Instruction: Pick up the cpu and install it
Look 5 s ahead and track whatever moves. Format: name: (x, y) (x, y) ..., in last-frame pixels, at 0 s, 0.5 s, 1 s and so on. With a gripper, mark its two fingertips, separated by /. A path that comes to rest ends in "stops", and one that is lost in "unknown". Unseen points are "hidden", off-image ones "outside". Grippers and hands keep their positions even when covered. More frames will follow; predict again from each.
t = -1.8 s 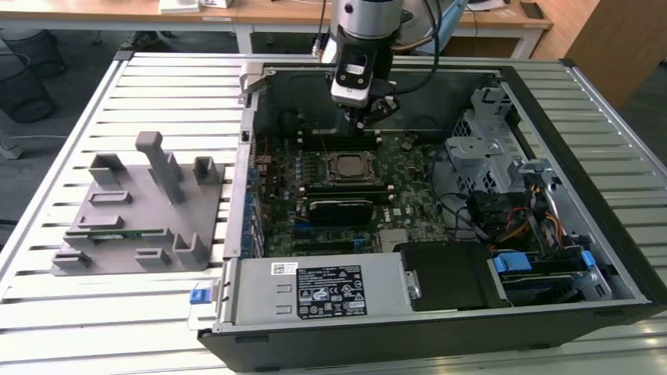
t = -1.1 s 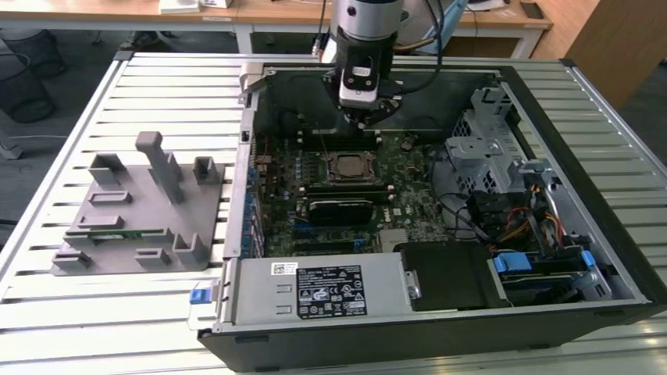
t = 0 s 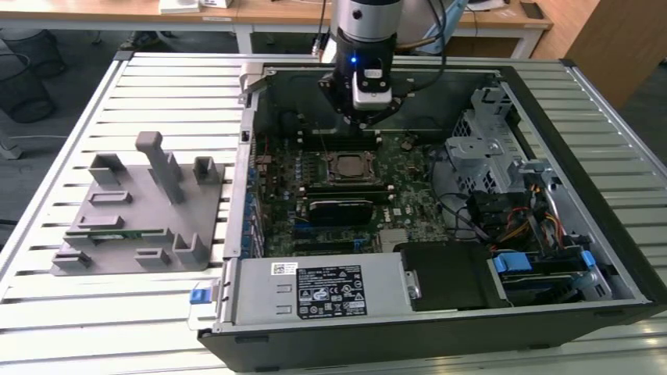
gripper: (355, 141)/(354, 140) (355, 140)/(354, 140) (355, 140)/(354, 140) (354, 140)/(354, 140) (354, 140)/(354, 140) (354, 140)/(353, 140) (349, 141)/(349, 141) (341, 141)/(341, 141) (335, 141)/(334, 141) (333, 141)/(332, 141) (324, 141)/(324, 141)

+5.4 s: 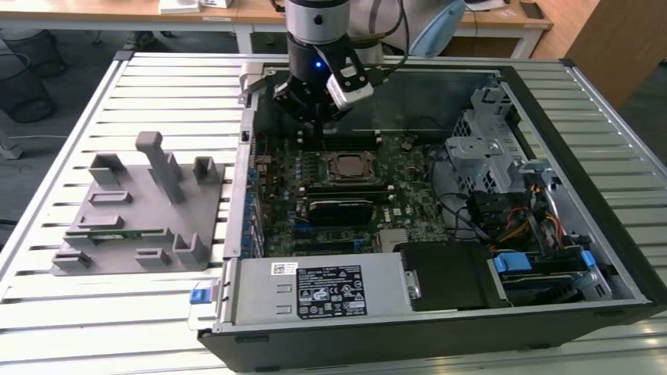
metal CPU socket lever: (323, 145) (323, 145) (323, 145) (323, 145) (323, 145) (323, 145) (323, 145) (324, 144) (326, 144) (328, 143) (338, 145)

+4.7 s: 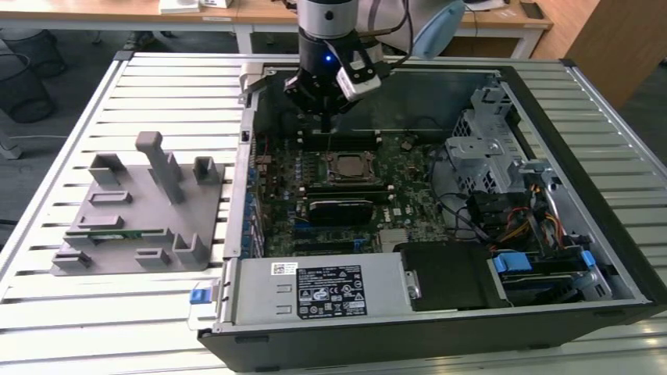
metal CPU socket lever: (329, 143) (344, 146) stops
gripper: (325, 134)/(325, 134) (331, 134)/(331, 134) (333, 133)/(332, 133) (333, 134)/(333, 134) (334, 136)/(333, 136) (334, 137)/(334, 137) (335, 138)/(335, 138) (337, 139)/(336, 139) (339, 141)/(339, 141) stops

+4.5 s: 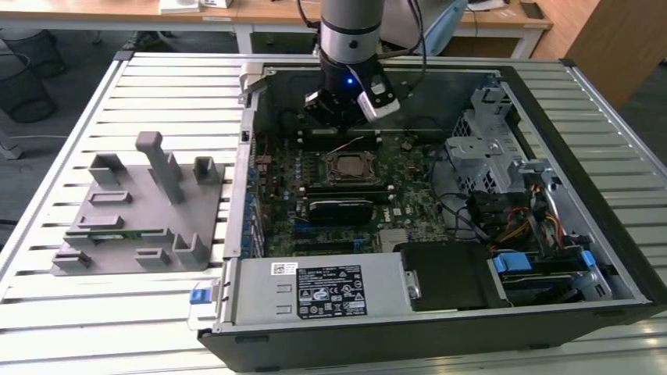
gripper: (341, 143)/(340, 143) (342, 144)/(342, 144) (346, 144)/(346, 144) (347, 144)/(347, 144) (348, 144)/(347, 144) (350, 144)/(350, 144) (351, 144)/(351, 144) (352, 146)/(352, 146) (354, 148)/(353, 148) stops

